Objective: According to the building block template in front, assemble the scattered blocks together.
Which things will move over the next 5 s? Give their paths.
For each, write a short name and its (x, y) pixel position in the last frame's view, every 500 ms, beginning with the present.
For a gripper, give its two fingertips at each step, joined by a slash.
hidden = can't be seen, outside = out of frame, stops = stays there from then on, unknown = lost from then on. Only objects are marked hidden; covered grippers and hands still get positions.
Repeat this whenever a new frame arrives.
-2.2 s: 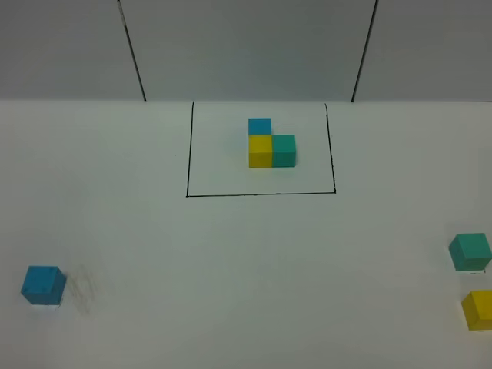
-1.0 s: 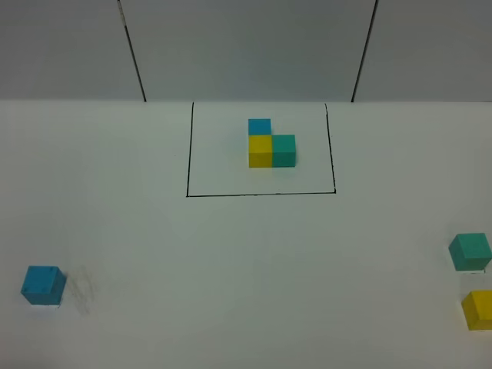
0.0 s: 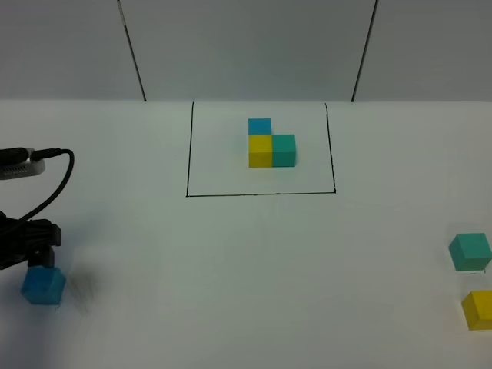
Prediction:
blue cube: (44, 285) (44, 285) (44, 285) (68, 258) (126, 238) (192, 245) (238, 249) stops
left gripper: (42, 266)/(0, 274) (58, 278)/(2, 286) (65, 286)/(11, 293) (82, 254)/(52, 267) (133, 228)/(120, 249) (197, 234)/(189, 258) (242, 238)/(238, 265) (244, 225)/(241, 257) (198, 178)/(181, 206) (96, 108)/(40, 117) outside

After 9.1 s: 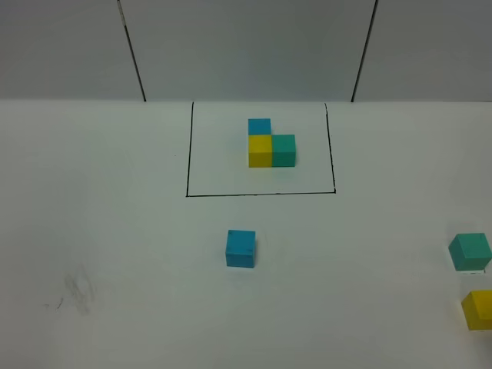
yellow cube: (482, 310) (482, 310) (482, 310) (482, 310) (483, 310) (483, 310) (465, 304) (397, 307) (317, 321) (265, 315) (237, 305)
right gripper: outside outside outside (460, 314)/(490, 314) (465, 314)/(490, 314) (470, 313)/(490, 313) (451, 306)/(479, 306) (382, 311)/(418, 311) (300, 325)/(336, 328) (246, 316)/(284, 320) (217, 307)/(256, 310)

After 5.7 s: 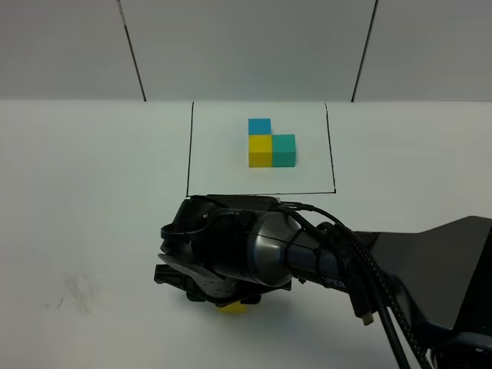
yellow cube: (232, 293) (232, 285) (234, 277) (233, 277) (233, 278) (235, 276) (237, 275) stops
right gripper: (212, 294)/(249, 298) (213, 287)/(249, 291) (215, 280)/(251, 284) (213, 279)/(250, 282) (213, 279)/(250, 281) (215, 277)/(252, 280) (217, 275)/(254, 279) (218, 273)/(255, 276) (218, 273)/(255, 276) (217, 273)/(257, 275) (203, 275)/(268, 275)

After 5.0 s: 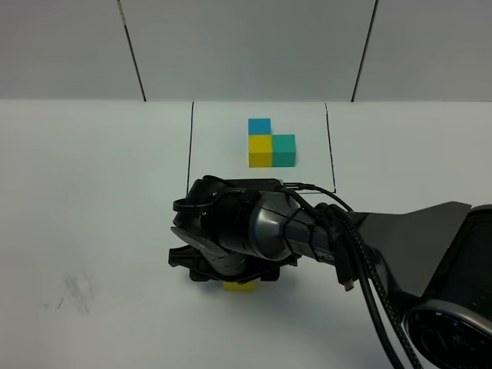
right gripper: (204, 276)/(268, 276) (191, 257)/(279, 258) (244, 166)/(327, 166) (354, 98)/(430, 69) outside outside outside outside (474, 226)/(490, 226) (457, 238)/(490, 238) (442, 248)/(490, 248)

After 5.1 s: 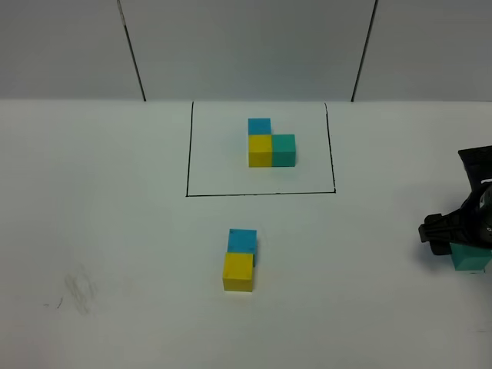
green cube: (470, 251) (471, 252) (471, 253) (460, 246) (375, 255) (328, 259) (293, 261) (278, 266) (276, 271) (274, 270) (272, 268)
right gripper: (440, 250)/(490, 250) (447, 253)/(490, 251) (455, 255)/(490, 253) (447, 252)/(473, 242) (374, 269)/(378, 243) (330, 275)/(329, 245) (296, 277)/(294, 248) (281, 281)/(280, 252) (277, 284)/(277, 256) (274, 281)/(275, 254) (272, 279)/(274, 252)

